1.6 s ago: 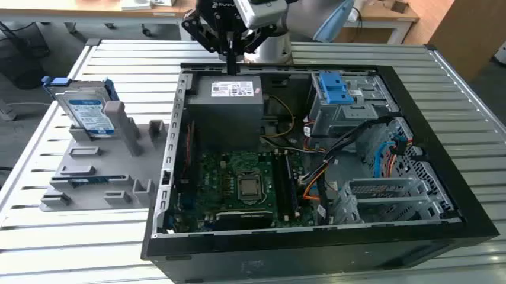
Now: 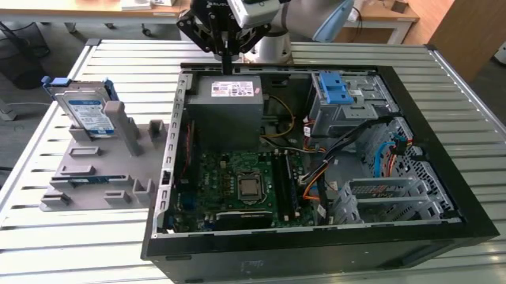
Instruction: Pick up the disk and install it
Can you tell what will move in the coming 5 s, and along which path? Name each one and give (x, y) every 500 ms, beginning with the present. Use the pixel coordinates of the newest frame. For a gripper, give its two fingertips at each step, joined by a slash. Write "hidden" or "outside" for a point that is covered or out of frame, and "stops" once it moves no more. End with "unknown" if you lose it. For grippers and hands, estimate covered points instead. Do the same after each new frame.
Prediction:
gripper: (229, 73)/(228, 72) (227, 72)/(227, 72) (225, 72)/(224, 72) (222, 72)/(222, 72) (219, 71)/(219, 71) (213, 69)/(213, 69) (202, 67)/(202, 67) (190, 67)/(189, 67) (180, 67)/(179, 67) (169, 68)/(169, 68) (158, 68)/(158, 68)

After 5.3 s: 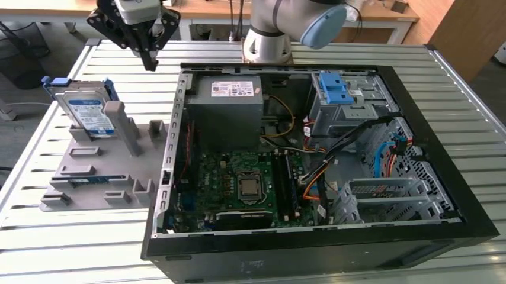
gripper: (152, 69)/(152, 69) (142, 69)/(142, 69) (133, 70)/(132, 70) (119, 71)/(119, 70) (106, 71)/(106, 71) (94, 71)/(94, 71) (85, 70)/(84, 70) (76, 70)/(75, 70) (66, 69)/(66, 69) (57, 70)/(57, 70) (56, 70)/(55, 70)

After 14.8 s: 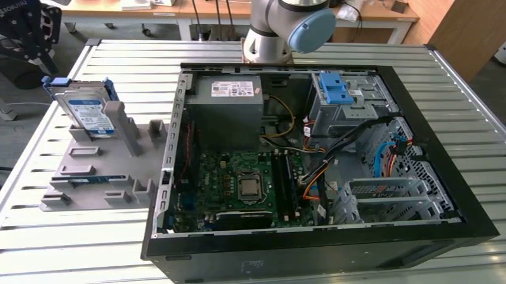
gripper: (52, 72)/(52, 73) (52, 73)/(51, 73) (52, 73)/(51, 73) (52, 74)/(52, 74) (53, 75)/(52, 75) (54, 74)/(52, 76) (57, 72)/(50, 80) (62, 71)/(49, 87) (65, 74)/(50, 91) (67, 77)/(53, 95) (69, 81)/(56, 98)

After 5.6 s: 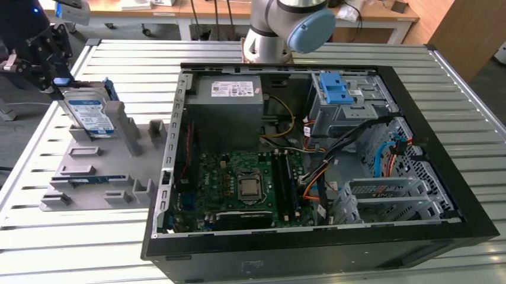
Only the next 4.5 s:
gripper: (71, 83)/(58, 100) (71, 84)/(60, 99) (72, 87)/(62, 101) (74, 89)/(63, 103) (74, 90)/(64, 104) (75, 91)/(65, 105) (74, 93)/(66, 104) stops

